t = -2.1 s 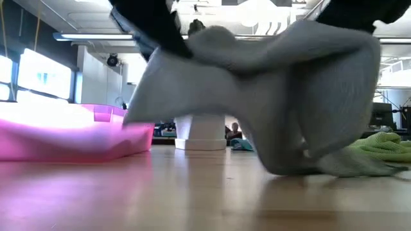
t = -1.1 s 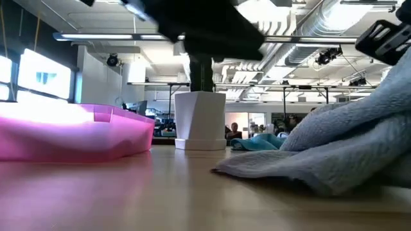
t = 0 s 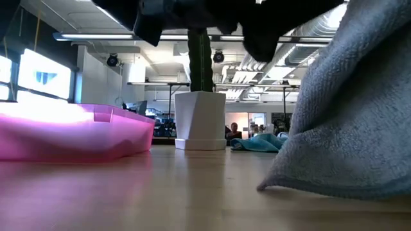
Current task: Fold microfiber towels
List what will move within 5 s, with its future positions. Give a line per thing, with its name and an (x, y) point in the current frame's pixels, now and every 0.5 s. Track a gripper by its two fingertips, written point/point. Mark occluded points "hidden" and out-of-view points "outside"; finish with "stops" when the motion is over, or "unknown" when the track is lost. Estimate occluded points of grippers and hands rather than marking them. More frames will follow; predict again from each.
gray microfiber towel: (366, 116) (395, 112) (381, 100) (367, 89) (358, 82) (348, 77) (338, 74) (328, 72) (311, 74) (296, 91) (286, 116)
robot's left gripper: outside (325, 40)/(329, 16) outside outside (301, 81)/(298, 64) (257, 126)/(255, 135) (268, 113)/(266, 120) (265, 110)/(266, 114) (208, 126)/(208, 126) (175, 45)/(175, 45) (175, 35)/(175, 35)
robot's right gripper: outside outside outside outside outside outside outside outside outside outside outside/(346, 12)

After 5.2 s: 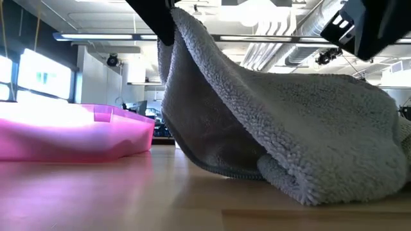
gray microfiber towel: (283, 125) (290, 120) (295, 116) (295, 116) (289, 108) (255, 73) (250, 55) (228, 43) (240, 53) (256, 72) (232, 70)
robot's left gripper: (171, 35)/(171, 35) (172, 35)/(172, 35) (172, 35)/(172, 35) (173, 36)/(173, 36) (171, 38)/(171, 38) (162, 28)/(162, 28) outside outside outside outside outside
robot's right gripper: (384, 39)/(362, 55) (374, 81)/(348, 94) outside outside/(374, 98) outside (346, 22)/(346, 22) outside outside outside outside (279, 4)/(279, 4)

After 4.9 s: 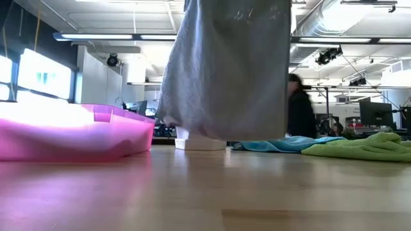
gray microfiber towel: (228, 64) (247, 94) (261, 125) (253, 140) (248, 145) (246, 148) (245, 150) (244, 151) (242, 150) (241, 150) (245, 152)
robot's left gripper: outside (181, 35)/(181, 35) (126, 101)/(126, 101) (175, 107)/(175, 107) (173, 123)/(173, 123) (187, 133)/(187, 133) (182, 139)/(182, 140) (179, 140)/(179, 140) (157, 145)/(157, 145) (165, 122)/(158, 133) (162, 125)/(150, 135)
robot's right gripper: outside (332, 47)/(332, 47) outside (327, 118)/(327, 118) (314, 127)/(314, 127) (315, 140)/(315, 140) (322, 140)/(318, 138) (295, 140)/(292, 140) (308, 160)/(306, 159) (307, 160)/(305, 159) (313, 161)/(311, 159)

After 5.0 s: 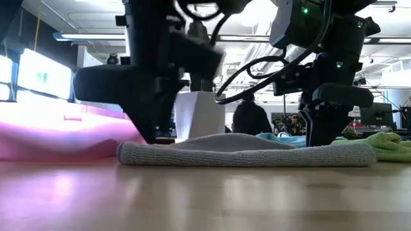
gray microfiber towel: (245, 152) (250, 153) (215, 159) (209, 161) (207, 162) (209, 163) (222, 164) (266, 153) (298, 142) (281, 133) (273, 141)
robot's left gripper: (162, 125)/(150, 135) (166, 147)/(156, 156) (120, 161)/(97, 165) (140, 125)/(121, 130) (127, 155)/(106, 163) (132, 158)/(115, 166) (143, 155)/(127, 164) (141, 131)/(124, 139) (114, 89)/(90, 93) (102, 74)/(70, 77) (82, 58)/(40, 63)
robot's right gripper: (313, 161)/(311, 159) (326, 137)/(322, 136) (341, 121)/(340, 122) (315, 150)/(321, 158) (311, 148)/(315, 155) (310, 156)/(316, 165) (327, 165)/(327, 165) (349, 137)/(349, 137) (325, 103)/(325, 103) (260, 94)/(260, 94) (243, 127)/(243, 127)

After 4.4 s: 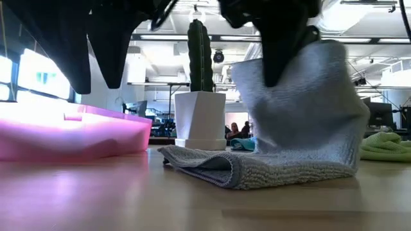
gray microfiber towel: (283, 132) (275, 140) (267, 148) (261, 154) (265, 157) (270, 160) stops
robot's left gripper: (108, 77)/(80, 80) (82, 58)/(40, 63) (81, 58)/(41, 62) (83, 56)/(44, 61) (80, 57)/(40, 62) (91, 59)/(56, 65) (120, 66)/(95, 73) (144, 79)/(139, 80) (169, 63)/(171, 55) (174, 77)/(186, 57) (149, 130)/(185, 104)
robot's right gripper: (270, 88)/(270, 88) (243, 123)/(243, 123) (228, 118)/(234, 121) (273, 101)/(273, 99) (315, 150)/(311, 144) (323, 128)/(316, 124) (320, 96)/(317, 100) (329, 116)/(323, 122) (330, 138)/(325, 139) (329, 137)/(324, 138) (327, 135)/(323, 137)

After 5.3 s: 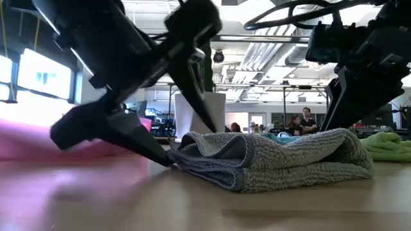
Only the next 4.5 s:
gray microfiber towel: (270, 160) (289, 158) (256, 159) (222, 160) (183, 147) (139, 126) (95, 104) (82, 107) (75, 117) (69, 126)
robot's left gripper: (170, 155)/(213, 125) (196, 168)/(231, 144) (211, 166)/(223, 158) (204, 152)/(205, 151) (143, 75)/(143, 75) (110, 59)/(110, 59) (84, 72)/(84, 72) (74, 88)/(74, 88) (80, 56)/(80, 56) (122, 24)/(124, 11)

